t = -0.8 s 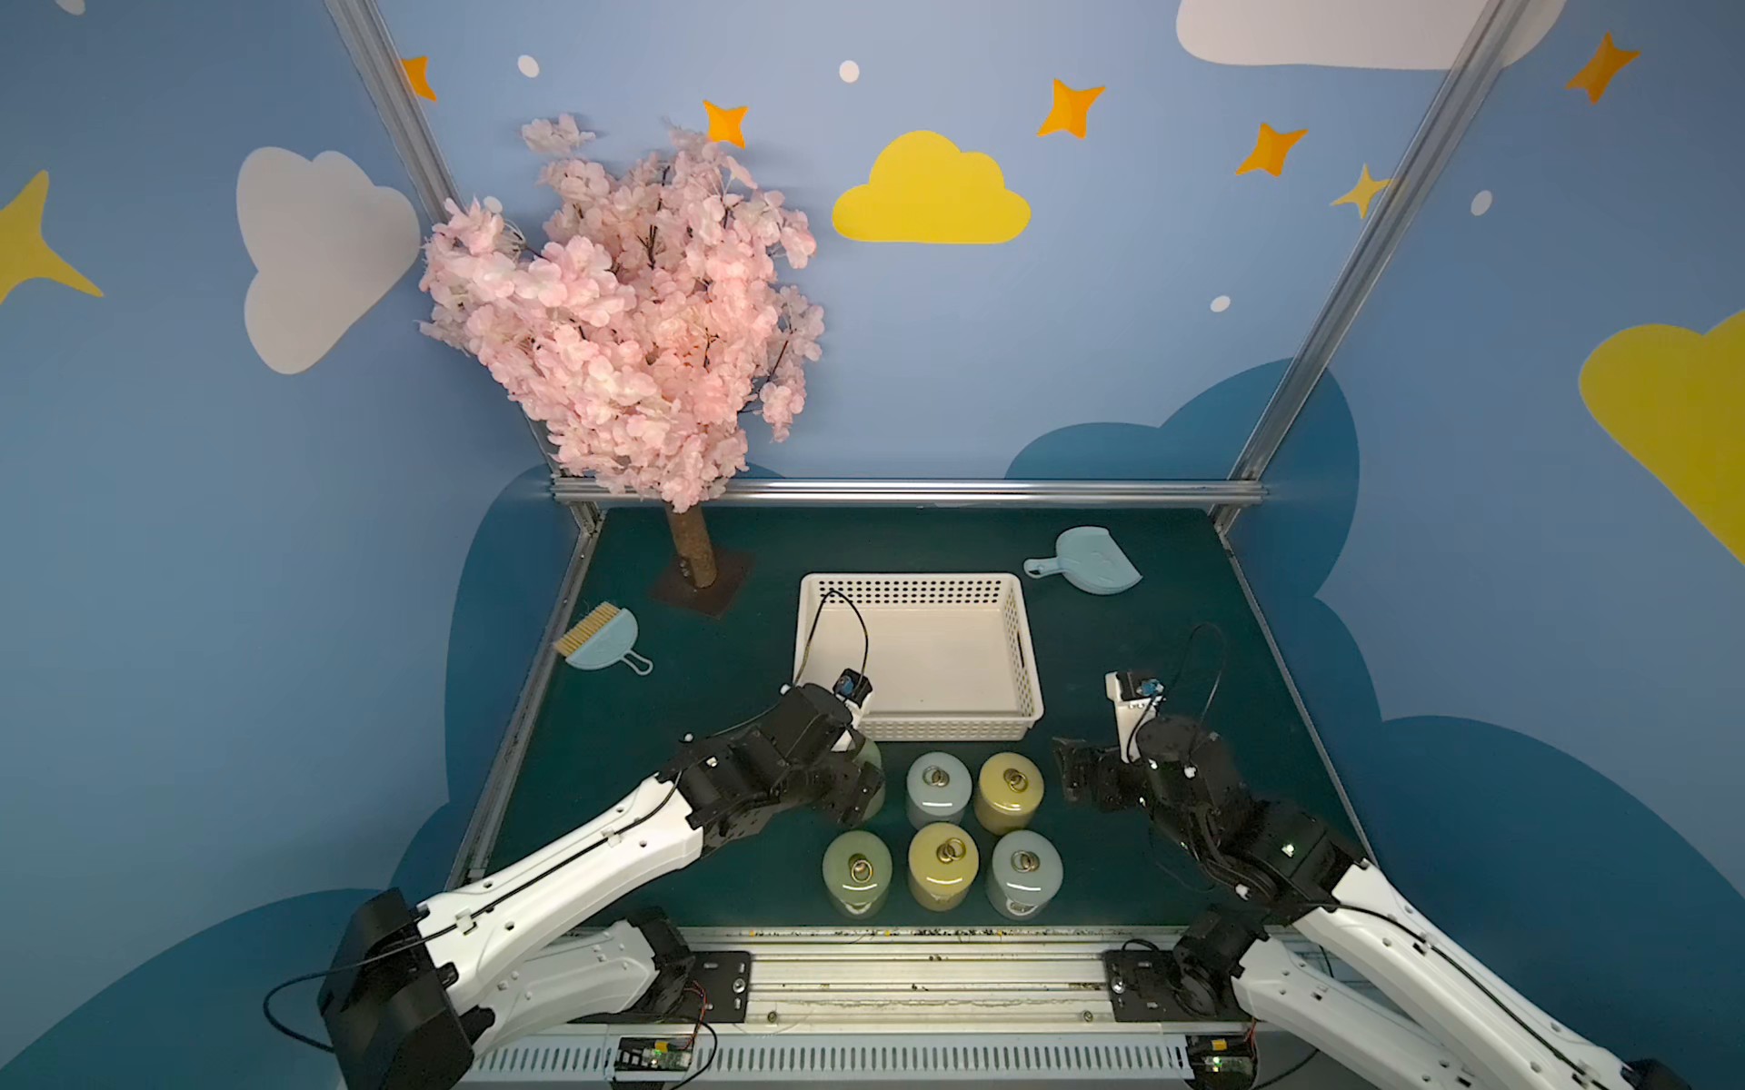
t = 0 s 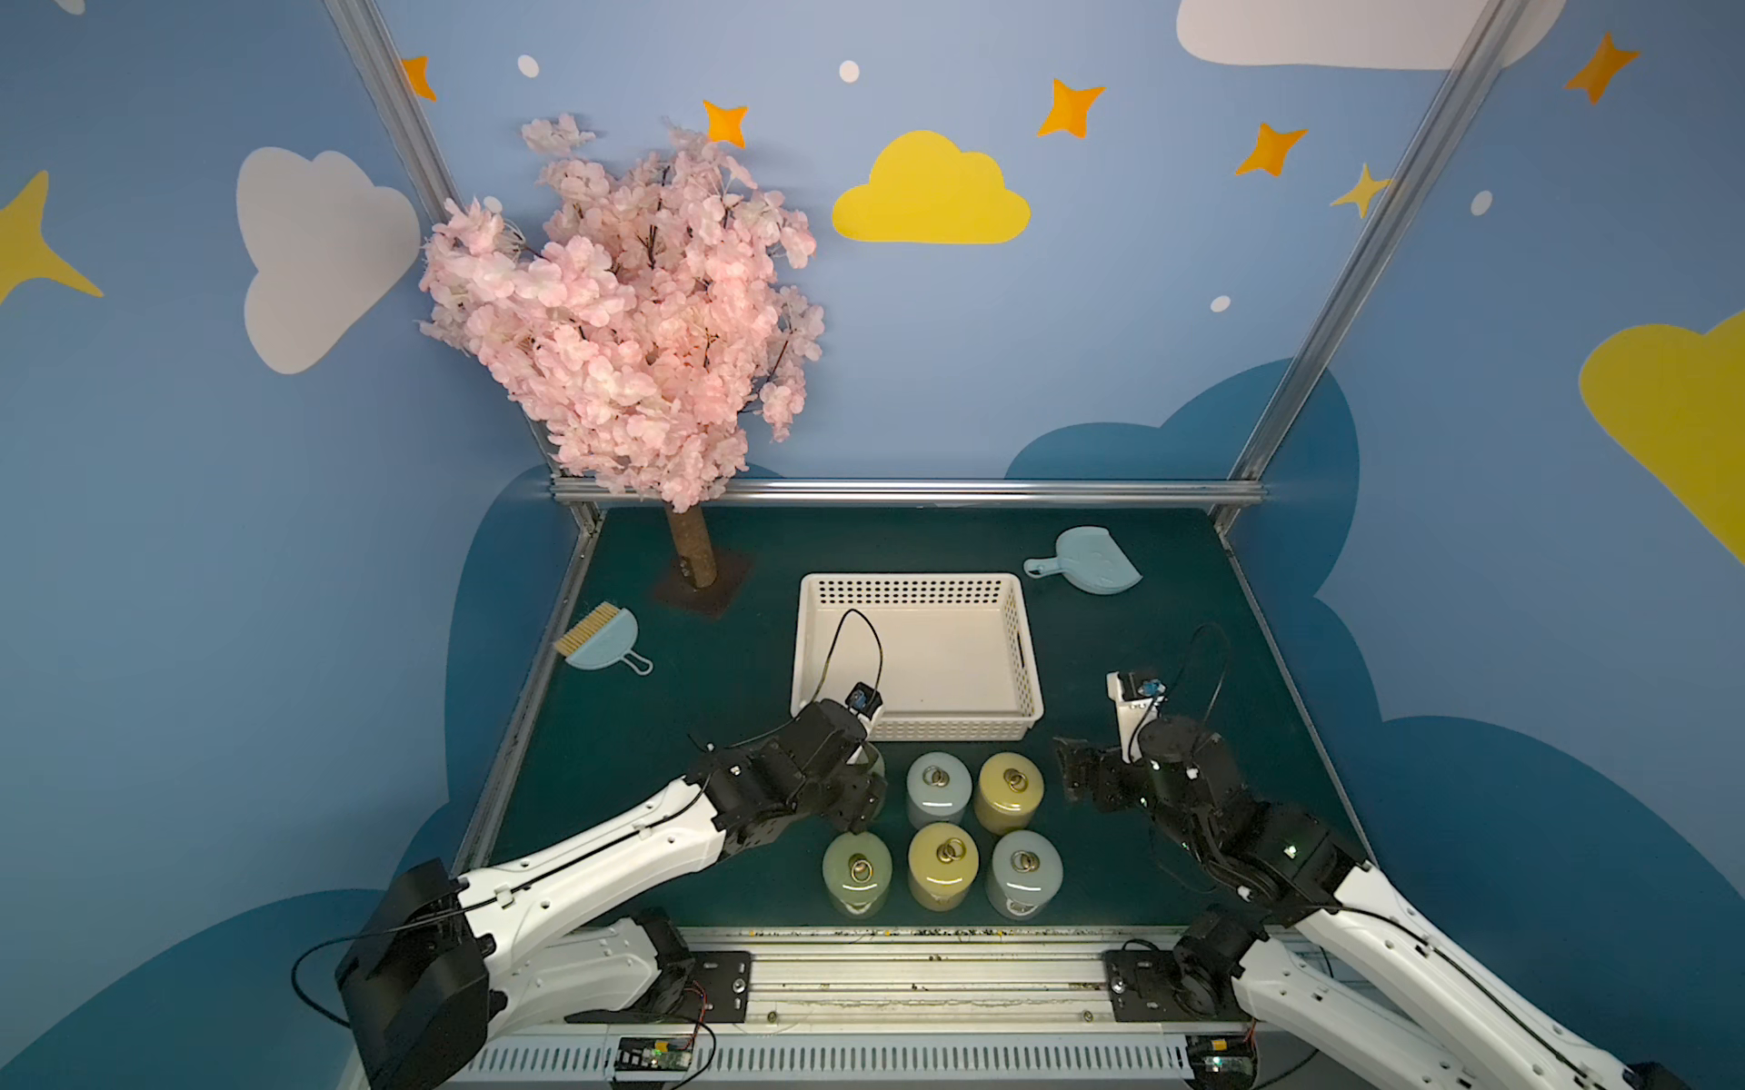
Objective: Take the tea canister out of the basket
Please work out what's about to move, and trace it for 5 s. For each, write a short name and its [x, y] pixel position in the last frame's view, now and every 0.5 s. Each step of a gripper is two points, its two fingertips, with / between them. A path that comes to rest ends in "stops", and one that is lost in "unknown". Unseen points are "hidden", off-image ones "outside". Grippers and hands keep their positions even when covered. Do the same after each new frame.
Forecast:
robot's left gripper: [834, 752]/[881, 784] [841, 754]/[887, 787] [842, 758]/[887, 791] [841, 760]/[890, 794] [841, 741]/[902, 777] [815, 714]/[883, 740] [735, 680]/[806, 686] [698, 656]/[770, 661] [670, 669]/[735, 670] [679, 669]/[740, 670] [681, 656]/[742, 658]
robot's right gripper: [1057, 740]/[1126, 729] [1057, 740]/[1126, 729] [1057, 740]/[1125, 729] [1058, 740]/[1126, 728] [1058, 740]/[1126, 728] [1057, 741]/[1126, 729] [1080, 716]/[1152, 709] [1119, 693]/[1189, 701] [1139, 683]/[1206, 697] [1141, 675]/[1209, 686] [1123, 669]/[1186, 675]

